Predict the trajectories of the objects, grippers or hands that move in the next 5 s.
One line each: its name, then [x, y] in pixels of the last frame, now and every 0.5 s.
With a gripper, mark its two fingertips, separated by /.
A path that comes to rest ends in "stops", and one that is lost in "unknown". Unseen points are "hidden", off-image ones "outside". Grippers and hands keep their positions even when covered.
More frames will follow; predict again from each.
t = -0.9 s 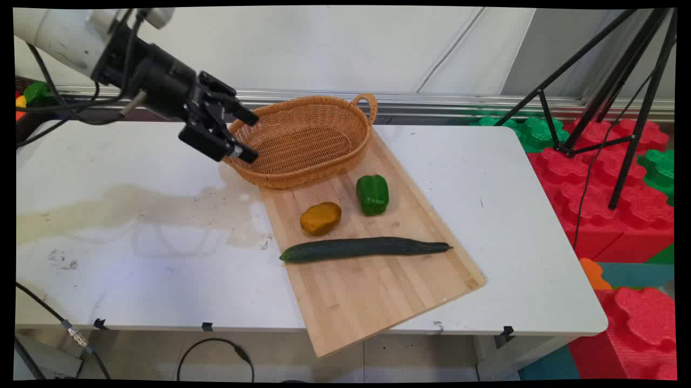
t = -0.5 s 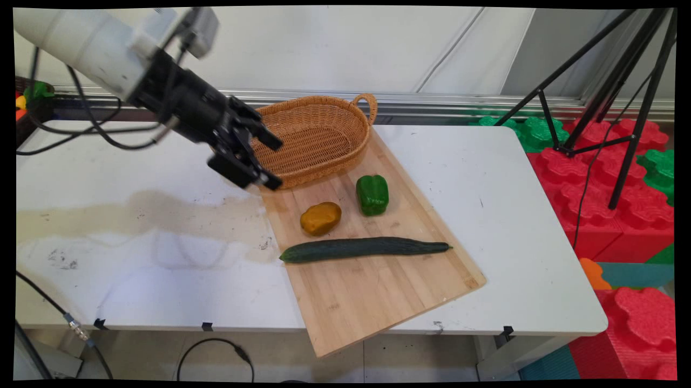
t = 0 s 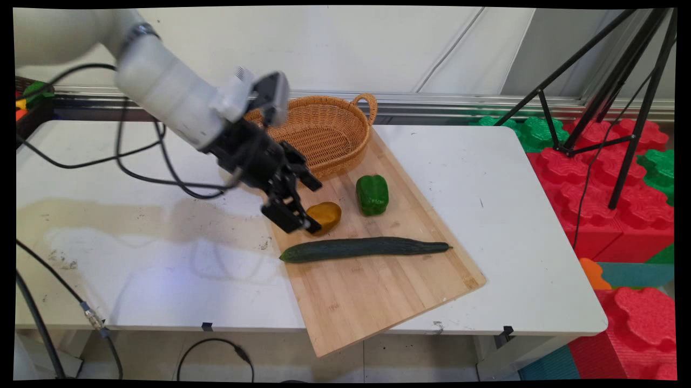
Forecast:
long green cucumber: [364, 247] [364, 247] [364, 247] [364, 247] [365, 247] [366, 247] [362, 238] [348, 217] [326, 185] [303, 141] [285, 103]
black robot gripper: [317, 230]/[318, 186] [340, 253]/[342, 212] [355, 263]/[355, 223] [365, 267]/[364, 232] [371, 263]/[368, 237] [373, 257]/[370, 238] [368, 248]/[366, 231] [354, 228]/[353, 210] [333, 196]/[332, 179] [309, 152]/[308, 135] [292, 114]/[291, 97]

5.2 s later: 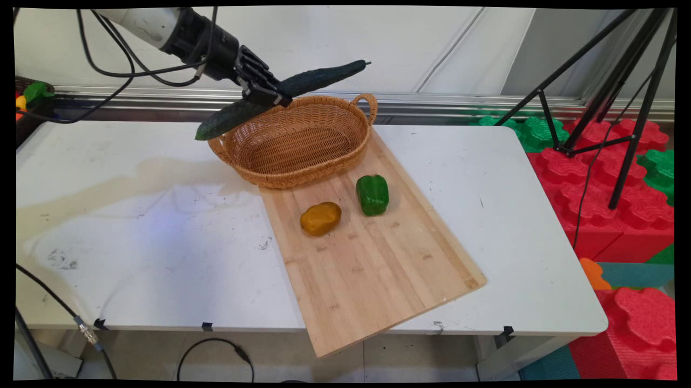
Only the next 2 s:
long green cucumber: [280, 94] [287, 98] [299, 112] [300, 128] [300, 138]
black robot gripper: [287, 103]/[286, 87] [294, 106]/[292, 91] [306, 119]/[303, 106] [308, 131]/[303, 112] [309, 139]/[302, 116]

